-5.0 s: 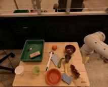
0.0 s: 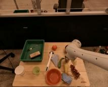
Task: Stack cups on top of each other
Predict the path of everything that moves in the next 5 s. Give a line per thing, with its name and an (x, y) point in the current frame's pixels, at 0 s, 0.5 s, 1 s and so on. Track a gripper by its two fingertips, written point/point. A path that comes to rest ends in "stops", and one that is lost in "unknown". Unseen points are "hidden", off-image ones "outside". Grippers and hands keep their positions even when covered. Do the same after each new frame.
robot's right gripper: (74, 65)/(66, 56) (73, 66)/(65, 57) (69, 66)/(61, 57) (68, 66)/(59, 58) (67, 66)/(59, 58) (70, 65)/(62, 56) (71, 64)/(63, 55) (72, 64)/(64, 56) (71, 62)/(62, 56) (71, 60)/(61, 57) (72, 59)/(61, 57)

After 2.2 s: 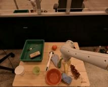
robot's right gripper: (69, 66)/(60, 57) (70, 65)/(62, 56) (71, 64)/(64, 56) (71, 63)/(63, 56) (71, 61)/(61, 56) (71, 60)/(60, 57) (72, 59)/(61, 58) (73, 60)/(62, 59) (73, 60)/(62, 59) (73, 60)/(62, 59) (70, 60)/(65, 59)

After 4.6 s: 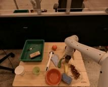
dark translucent cup: (68, 58) (68, 59) (67, 58) (67, 58) (66, 58) (65, 58) (64, 58) (63, 58) (61, 59) (60, 59) (58, 60)
robot's right gripper: (72, 60)/(63, 59) (69, 59)/(66, 59) (68, 59)/(67, 59) (68, 59)/(67, 59) (68, 59)/(67, 59) (68, 58)/(67, 58) (65, 58)/(64, 58) (61, 58)/(60, 58) (61, 59)/(55, 59) (61, 60)/(49, 59) (55, 60)/(49, 60)

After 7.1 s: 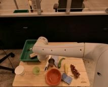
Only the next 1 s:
robot's right gripper: (44, 62)/(43, 62) (47, 63)/(46, 64) (43, 64)/(42, 64)

